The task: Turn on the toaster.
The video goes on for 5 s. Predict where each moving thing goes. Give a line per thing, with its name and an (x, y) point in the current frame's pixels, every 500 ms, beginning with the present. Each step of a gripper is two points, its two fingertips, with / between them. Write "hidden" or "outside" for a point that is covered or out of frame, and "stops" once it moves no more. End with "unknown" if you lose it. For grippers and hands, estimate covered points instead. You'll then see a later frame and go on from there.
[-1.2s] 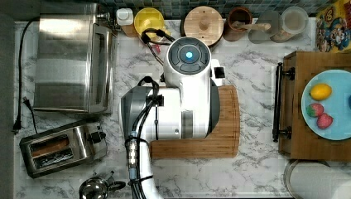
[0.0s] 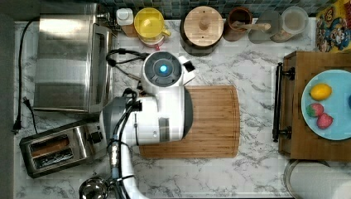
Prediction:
gripper: (161, 93)/(156, 92) (142, 112)/(137, 112) (127, 120)/(122, 120) (103, 137)/(97, 138) (94, 145)/(89, 146) (93, 135)/(88, 136) (100, 134)/(95, 135) (103, 133)/(98, 133) (104, 131)/(99, 132) stops

